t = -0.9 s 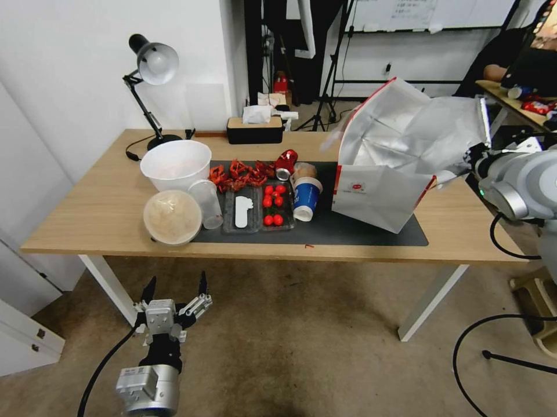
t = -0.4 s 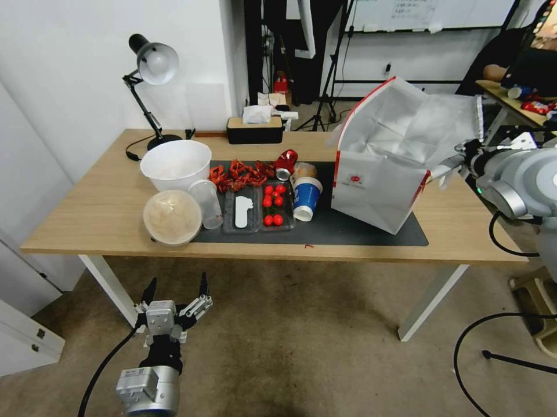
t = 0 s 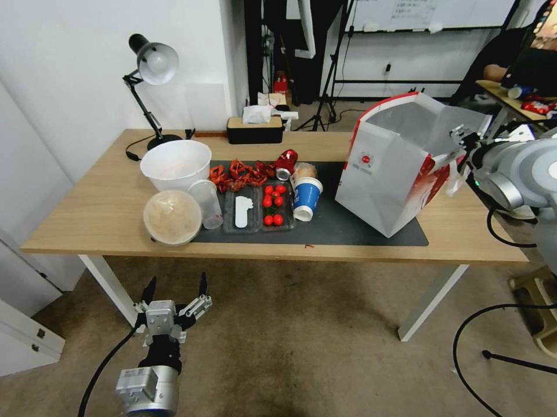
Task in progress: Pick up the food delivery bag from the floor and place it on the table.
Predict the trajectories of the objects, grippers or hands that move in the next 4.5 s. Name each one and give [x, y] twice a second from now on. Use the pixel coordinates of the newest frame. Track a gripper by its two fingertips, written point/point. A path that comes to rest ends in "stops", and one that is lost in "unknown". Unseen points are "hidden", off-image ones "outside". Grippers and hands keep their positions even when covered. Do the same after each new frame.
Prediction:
robot's left gripper: [157, 277]/[205, 273] [155, 276]/[203, 271] [151, 275]/[199, 269] [145, 271]/[195, 265] [146, 273]/[197, 267] [156, 278]/[204, 272] stops
robot's right gripper: [469, 161]/[453, 132] [492, 154]/[469, 117] [482, 118]/[433, 109] [427, 132]/[378, 140] [413, 209]/[367, 213] [408, 264]/[365, 267] stops

